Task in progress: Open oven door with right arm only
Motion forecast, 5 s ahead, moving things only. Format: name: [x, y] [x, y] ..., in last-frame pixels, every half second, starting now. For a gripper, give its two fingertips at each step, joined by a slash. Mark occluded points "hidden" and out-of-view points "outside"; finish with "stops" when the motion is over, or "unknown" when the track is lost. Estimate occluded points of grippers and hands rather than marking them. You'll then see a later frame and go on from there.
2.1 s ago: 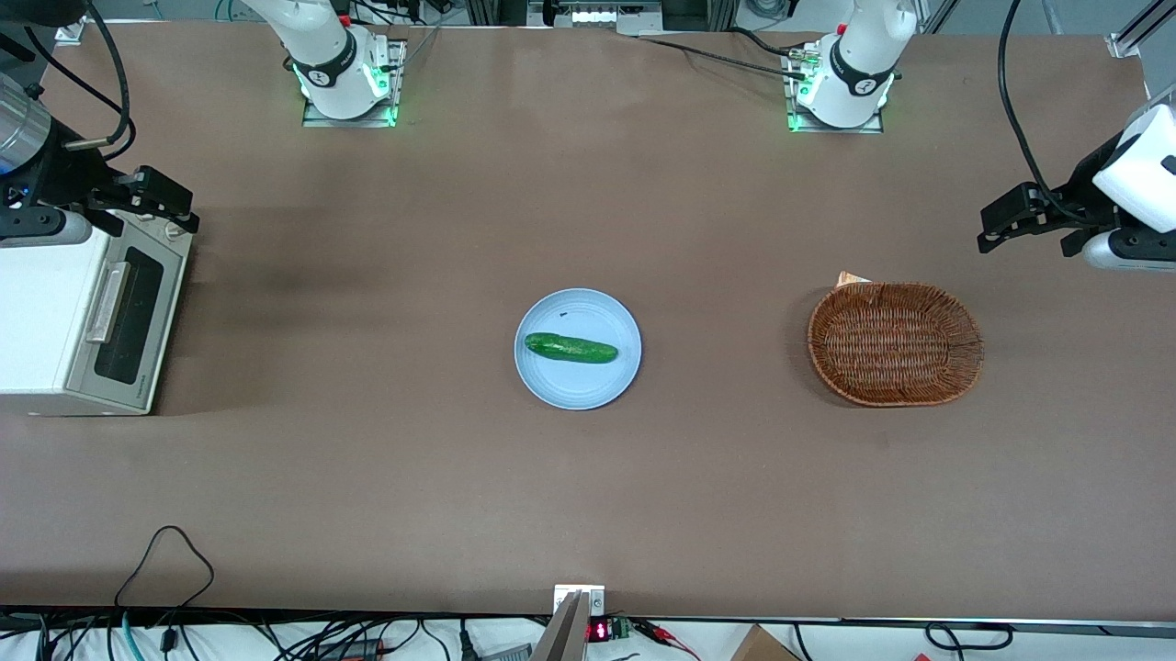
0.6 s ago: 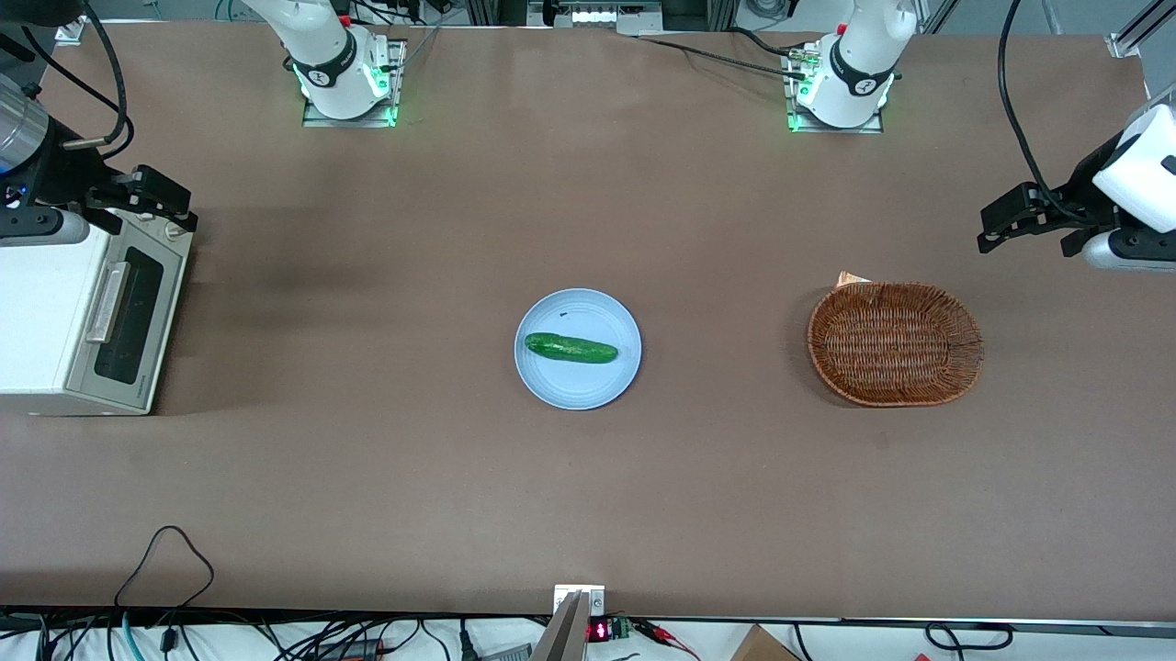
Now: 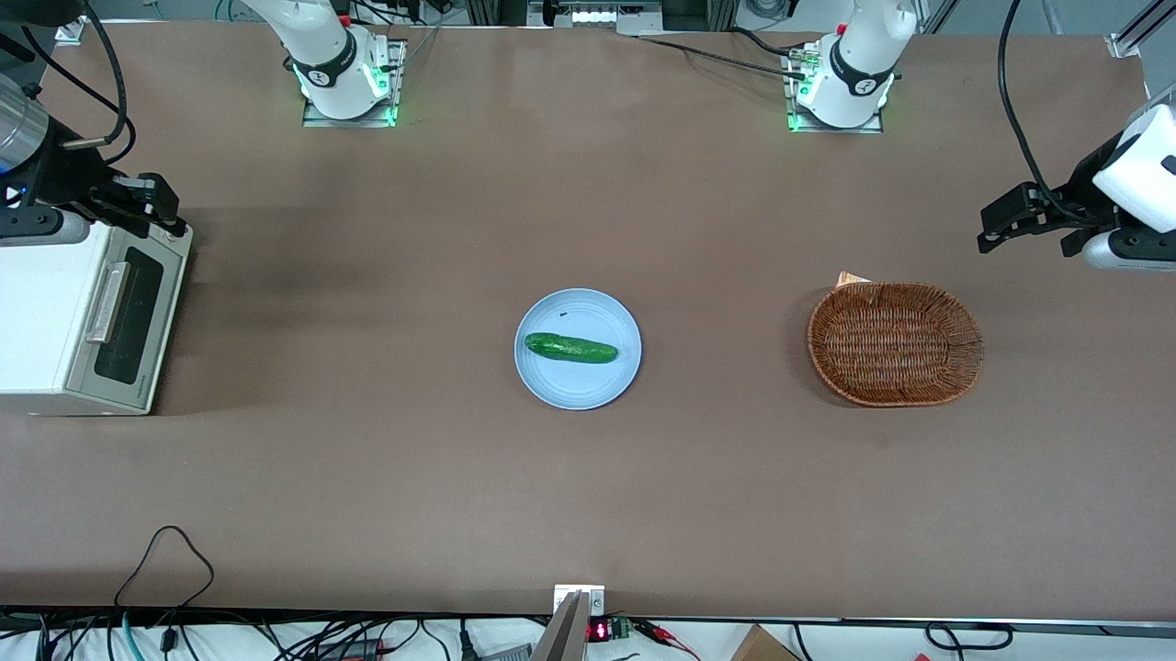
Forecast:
left gripper: [182, 233]/[176, 202] [169, 233]/[163, 197] [147, 232]/[146, 206] [124, 231]/[129, 215] [114, 279]/[120, 261] [108, 302]/[113, 283] [111, 308]/[117, 290] [112, 309]/[118, 291] [112, 310]/[118, 292] [112, 310]/[118, 292] [124, 312]/[130, 293]

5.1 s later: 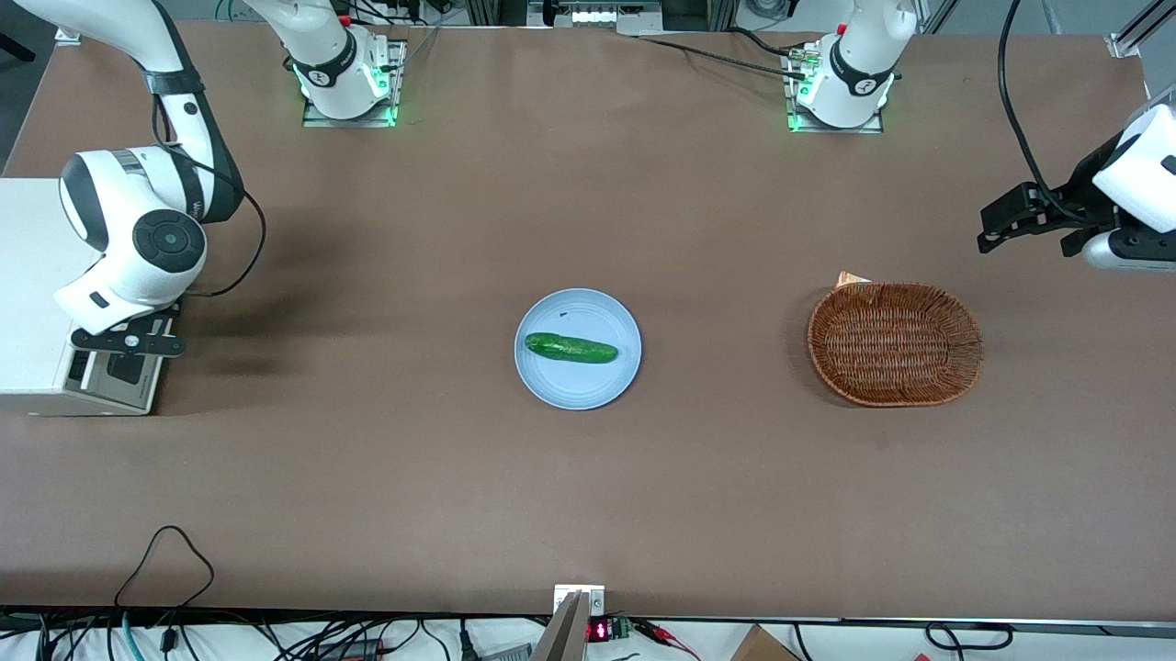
toaster oven door: [132, 319] [144, 319] [159, 320] [176, 321] [188, 323] [197, 327] [202, 331] stops
left gripper: [127, 312]/[132, 294] [152, 314]/[157, 295] [181, 317]/[186, 299] [211, 321]/[217, 302] [233, 327]/[238, 309] [248, 334]/[253, 316] [257, 340]/[263, 321] [259, 341]/[264, 323] [260, 342]/[265, 324] [267, 340]/[271, 321] [289, 313]/[291, 297]

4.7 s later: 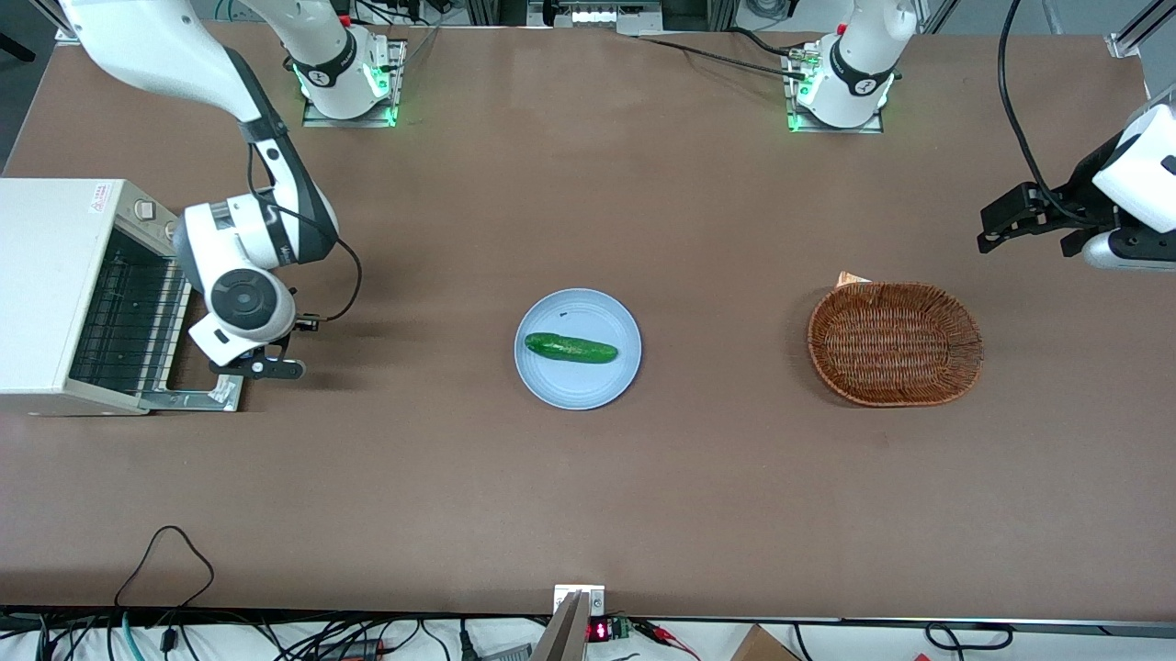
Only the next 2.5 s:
left gripper: [276, 334]/[279, 316] [297, 299]/[298, 286] [231, 264]/[227, 246] [208, 251]/[203, 223] stops

